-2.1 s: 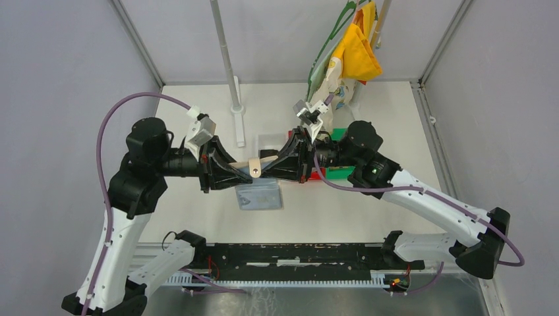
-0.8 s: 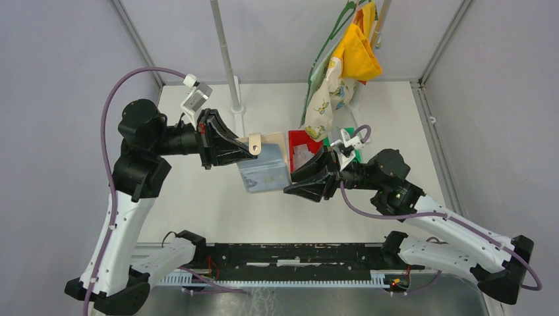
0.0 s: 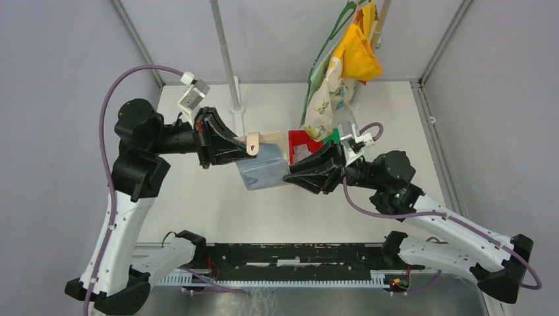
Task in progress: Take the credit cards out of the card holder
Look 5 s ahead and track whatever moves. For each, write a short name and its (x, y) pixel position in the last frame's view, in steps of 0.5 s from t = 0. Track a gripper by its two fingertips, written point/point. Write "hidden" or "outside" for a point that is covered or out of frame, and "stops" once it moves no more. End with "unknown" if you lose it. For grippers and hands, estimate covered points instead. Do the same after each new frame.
robot's right gripper: (284, 175)/(283, 168) (286, 182)/(286, 172) (285, 180)/(285, 172) (285, 172)/(285, 167) (286, 168)/(286, 163) (288, 168)/(288, 163) (281, 169)/(280, 164) (278, 172)/(274, 157) (280, 185)/(277, 167) (281, 188)/(280, 172) (276, 191)/(275, 171)

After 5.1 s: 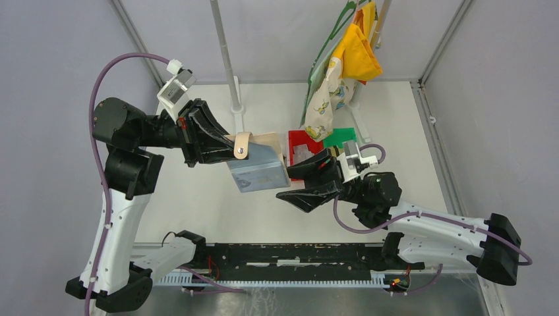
tan and blue card holder: (258, 161) (258, 161) (257, 162) (255, 166) (256, 169) (255, 167) (253, 169) (253, 174) (257, 177) (258, 176) (255, 173)
robot's left gripper: (249, 153)/(249, 153) (249, 153)/(249, 153) (249, 153)/(249, 153) (248, 158)/(248, 158) (249, 159)/(249, 159) (249, 160)/(249, 160) (248, 163)/(248, 163) (250, 148)/(248, 156) (250, 156)/(247, 165) (250, 168)/(248, 176) (248, 171)/(248, 172)
robot's right gripper: (276, 193)/(274, 172) (277, 187)/(276, 172) (277, 178)/(277, 168) (274, 187)/(271, 166) (269, 184)/(267, 157) (261, 169)/(262, 149) (257, 163)/(257, 156) (258, 164)/(258, 164) (259, 172)/(259, 172) (255, 169)/(255, 169) (251, 170)/(251, 170)

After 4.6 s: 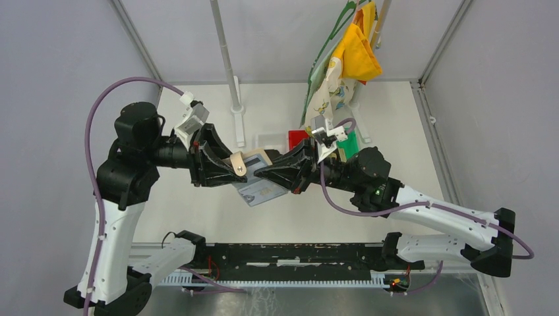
tan and blue card holder: (258, 176) (254, 172) (256, 166) (258, 169) (255, 171) (256, 162) (249, 149) stops
grey credit card with black stripe: (251, 170) (249, 168) (252, 162) (251, 165) (248, 167) (250, 158) (245, 146) (245, 144) (245, 146) (246, 149) (248, 151)
robot's left gripper: (249, 170)/(247, 178) (249, 171)/(249, 171) (253, 163)/(253, 163) (254, 164)/(251, 172) (254, 163)/(254, 163) (255, 152)/(255, 152) (250, 138)/(250, 138) (250, 135)/(250, 135) (250, 138)/(250, 139) stops
robot's right gripper: (255, 168)/(255, 168) (251, 171)/(251, 170) (254, 172)/(253, 159) (254, 163)/(254, 163) (254, 172)/(253, 163) (281, 154)/(282, 136) (262, 162)/(262, 152) (251, 158)/(250, 152) (246, 151)/(245, 151) (249, 153)/(249, 153) (253, 155)/(253, 155)

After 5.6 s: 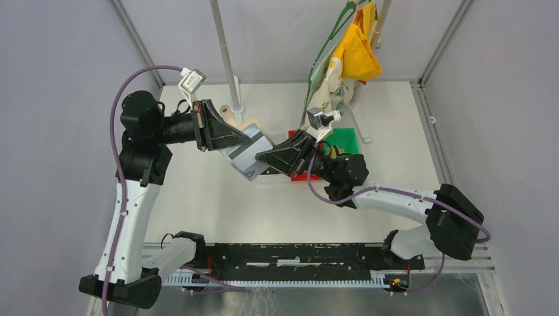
tan and blue card holder: (247, 148) (247, 146) (244, 140) (243, 142) (244, 142) (243, 143) (243, 144) (243, 143) (245, 147) (244, 158) (244, 166)
grey credit card with black stripe: (252, 152) (255, 154) (268, 157) (288, 150) (304, 157) (305, 157) (307, 157) (305, 159) (305, 160) hidden hidden
robot's left gripper: (249, 139)/(249, 139) (249, 138)/(249, 138) (246, 134)/(246, 134) (244, 135)/(244, 135) (244, 135)/(244, 135) (243, 137)/(243, 137) (242, 136)/(242, 136) (242, 136)/(242, 136) (243, 141)/(243, 141) (242, 156)/(242, 156) (243, 160)/(243, 160)
robot's right gripper: (256, 154)/(256, 154) (259, 157)/(259, 157) (269, 163)/(269, 163) (289, 144)/(289, 144) (305, 156)/(305, 156) (305, 156)/(305, 156) (304, 156)/(308, 153) (306, 149)/(317, 142) (292, 143)/(308, 121) (276, 165)/(276, 132) (252, 177)/(248, 154)

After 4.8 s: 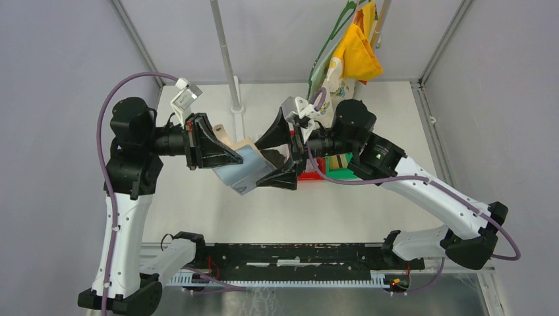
robot's left gripper: (243, 159)/(243, 159) (244, 155)/(242, 165) (242, 149)/(241, 169) (243, 158)/(242, 165) (244, 161)/(244, 161) (243, 166)/(243, 166) (244, 160)/(241, 174) (241, 156)/(242, 179) (241, 163)/(242, 173) stops
robot's right gripper: (257, 181)/(252, 148) (246, 167)/(246, 167) (252, 153)/(252, 153) (256, 152)/(256, 152) (247, 164)/(249, 150) (249, 160)/(251, 144) (248, 159)/(248, 159) (243, 152)/(243, 152) (252, 152)/(252, 152) (258, 155)/(258, 139) (253, 160)/(255, 140)

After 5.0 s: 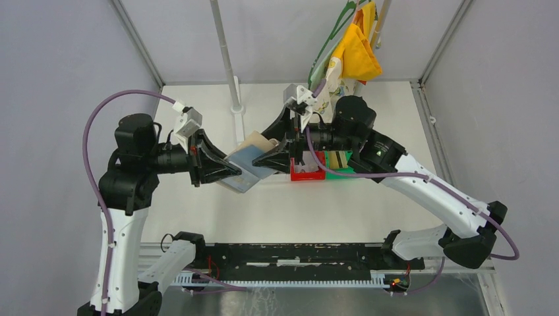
tan and blue card holder: (249, 162) (248, 159) (252, 158) (253, 153) (250, 152) (249, 153) (251, 154) (242, 156) (233, 156) (244, 156) (249, 148)
robot's left gripper: (241, 167)/(241, 169) (239, 160)/(241, 178) (238, 161)/(239, 178) (240, 149)/(242, 163) (239, 150)/(241, 165) (232, 144)/(238, 163) (231, 148)/(235, 173) (231, 150)/(233, 173) (234, 156)/(235, 169) (235, 155)/(235, 162) (239, 149)/(239, 153)
robot's right gripper: (253, 160)/(255, 139) (253, 151)/(253, 151) (266, 149)/(266, 149) (268, 147)/(268, 147) (265, 147)/(265, 147) (266, 148)/(266, 148) (272, 149)/(272, 149) (261, 153)/(261, 153) (253, 152)/(253, 152) (266, 151)/(266, 151) (268, 157)/(267, 139)

